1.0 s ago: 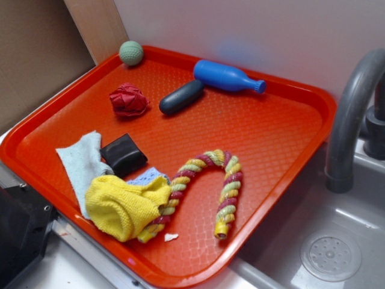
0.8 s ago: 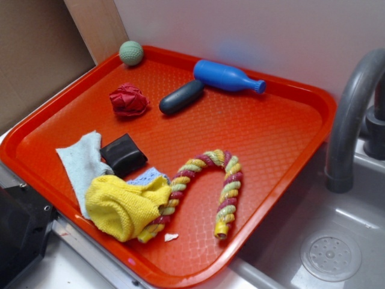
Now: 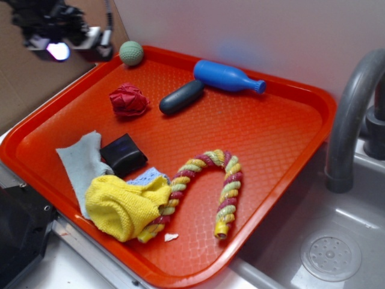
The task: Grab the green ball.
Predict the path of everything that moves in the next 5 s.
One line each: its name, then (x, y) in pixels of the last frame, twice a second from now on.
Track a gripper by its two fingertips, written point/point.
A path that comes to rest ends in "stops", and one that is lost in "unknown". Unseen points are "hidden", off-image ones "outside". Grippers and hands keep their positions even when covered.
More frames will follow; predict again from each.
green dimpled ball: (131, 53) hidden hidden (131, 53) (131, 53) (131, 53) (130, 54) (127, 54) (123, 60) hidden hidden
robot's right gripper: (69, 53)/(105, 52) (106, 60)/(140, 61) (108, 62)/(142, 61) (113, 56)/(146, 51) (99, 52)/(132, 47) (113, 52)/(146, 48) (118, 55)/(147, 53) (121, 56)/(141, 55) (120, 57)/(139, 56) (113, 12)/(130, 8) outside

